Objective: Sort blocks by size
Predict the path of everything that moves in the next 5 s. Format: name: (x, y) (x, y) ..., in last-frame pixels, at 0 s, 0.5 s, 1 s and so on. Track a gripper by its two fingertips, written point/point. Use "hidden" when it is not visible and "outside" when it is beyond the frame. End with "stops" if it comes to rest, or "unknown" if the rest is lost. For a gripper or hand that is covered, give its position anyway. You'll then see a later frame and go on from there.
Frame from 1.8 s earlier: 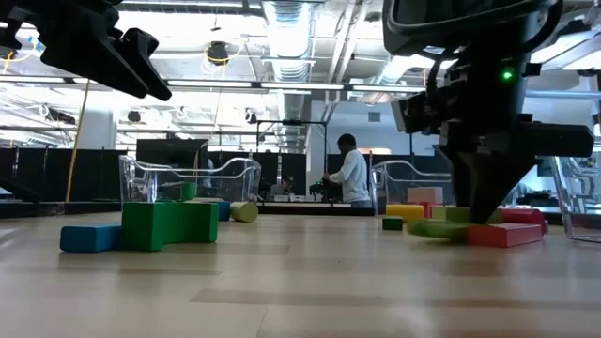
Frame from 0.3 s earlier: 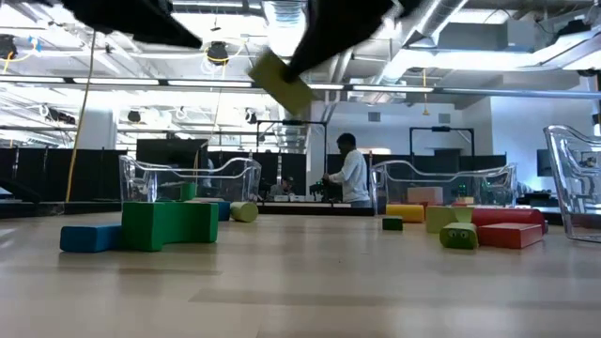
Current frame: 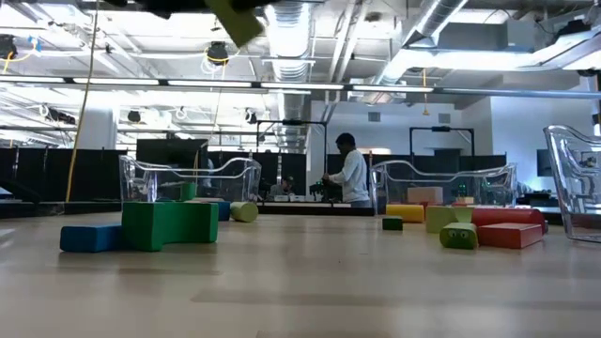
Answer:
robot's right gripper: (232, 6)/(233, 7) outside outside outside outside outside outside outside outside outside outside

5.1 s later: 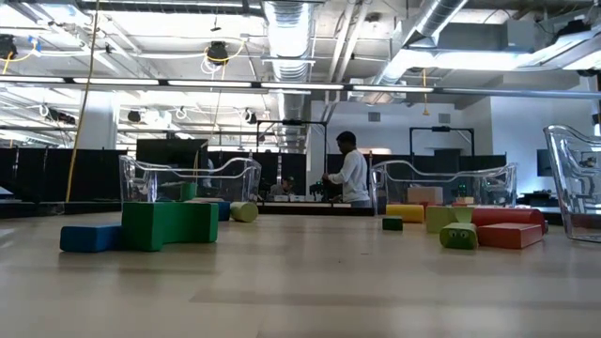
light green block: hidden hidden hidden hidden hidden hidden hidden hidden hidden (286, 0) (363, 99)
robot's left gripper: outside outside outside outside outside outside outside outside outside outside (169, 61)/(126, 48)
robot's right gripper: outside outside outside outside outside outside outside outside outside outside (367, 106)/(375, 100)

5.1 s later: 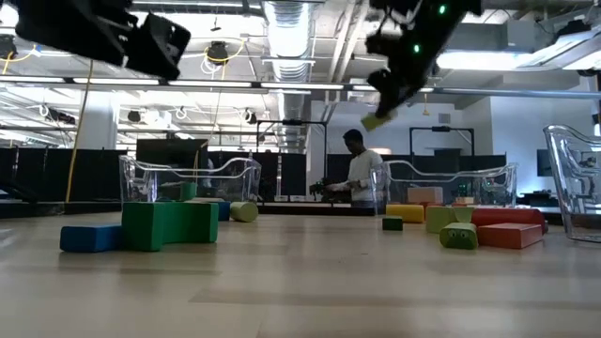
light green block: (378, 118) (419, 157) (439, 182) (439, 195) stops
robot's left gripper: (171, 77)/(127, 67) (179, 104)/(135, 97) (174, 104)/(129, 96) (168, 113)/(123, 105) (168, 113)/(123, 105) (169, 115)/(125, 108) (130, 85)/(80, 70) outside outside outside (28, 183)/outside
robot's right gripper: (376, 117)/(384, 112) (415, 154)/(424, 150) (435, 181)/(446, 177) (432, 177)/(446, 172) (405, 126)/(418, 127) (405, 62)/(405, 77) (450, 49)/(423, 73) (421, 47)/(396, 72) (413, 31)/(388, 61) (413, 30)/(388, 61) outside/(371, 34)

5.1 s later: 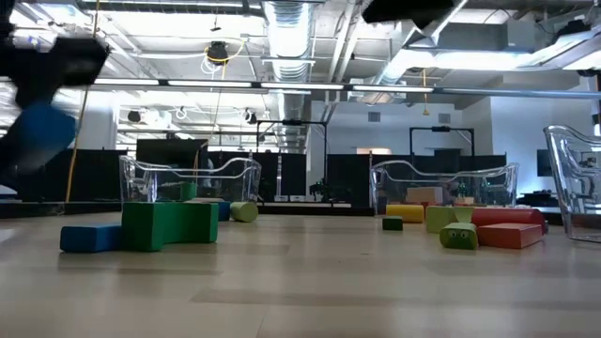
blue cylinder block: (39, 136) (164, 20) (198, 9) (199, 7) (202, 1) (202, 1) (194, 2) hidden hidden hidden hidden
robot's left gripper: (68, 150)/(32, 160) (189, 58)/(167, 58) (217, 20)/(195, 13) (217, 20)/(195, 13) (221, 6)/outside outside (218, 3)/outside outside outside outside outside
robot's right gripper: outside/(361, 19) outside outside outside outside outside outside outside outside outside outside

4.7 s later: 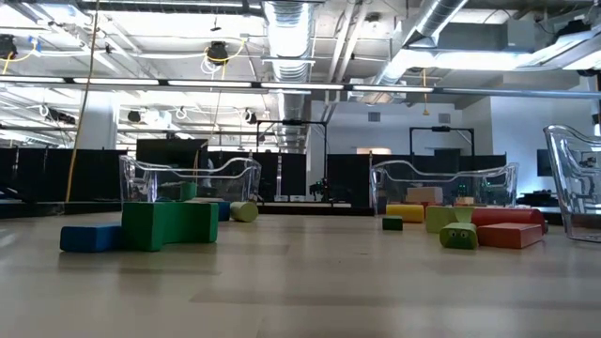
blue cylinder block: hidden hidden (219, 13) (219, 85) (217, 144) (208, 163) (208, 165) hidden hidden hidden hidden
robot's left gripper: outside outside outside (213, 91)/(213, 92) (209, 145)/(209, 146) (197, 163)/(198, 164) (198, 163)/(200, 163) (198, 163)/(200, 163) (201, 159)/(203, 159) (212, 108)/(209, 99) (129, 109)/(96, 90)
robot's right gripper: outside outside (260, 15)/(264, 4) (268, 31)/(271, 21) (276, 42)/(278, 31) (276, 41)/(278, 31) (276, 41)/(278, 32) (276, 42)/(278, 32) (278, 45)/(279, 35) (280, 49)/(282, 39) (285, 56)/(286, 45)

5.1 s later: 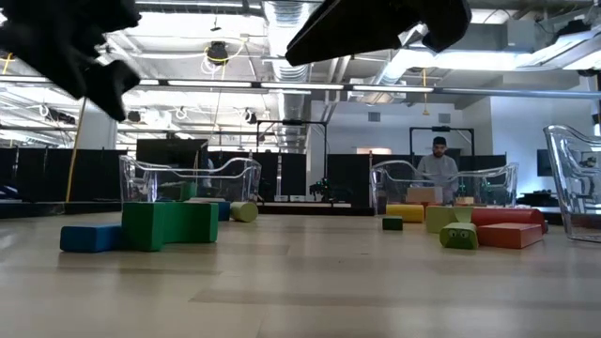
blue rectangular block: (94, 238) (94, 238) (94, 238) (102, 237) (110, 236) (115, 233) (119, 230) stops
robot's left gripper: (119, 118)/(84, 101) (91, 184)/(48, 173) (111, 210)/(81, 207) (111, 223)/(95, 239) (110, 226)/(106, 245) (90, 218)/(89, 236) (110, 188)/(106, 209) (129, 184)/(125, 186) (140, 203)/(133, 213) (134, 217)/(124, 230) (140, 227)/(134, 235)
robot's right gripper: (288, 60)/(288, 50) (289, 58)/(289, 48) (321, 21)/(314, 19) outside outside outside outside outside (365, 22)/(349, 21) (348, 56)/(337, 49) (335, 73)/(325, 65)

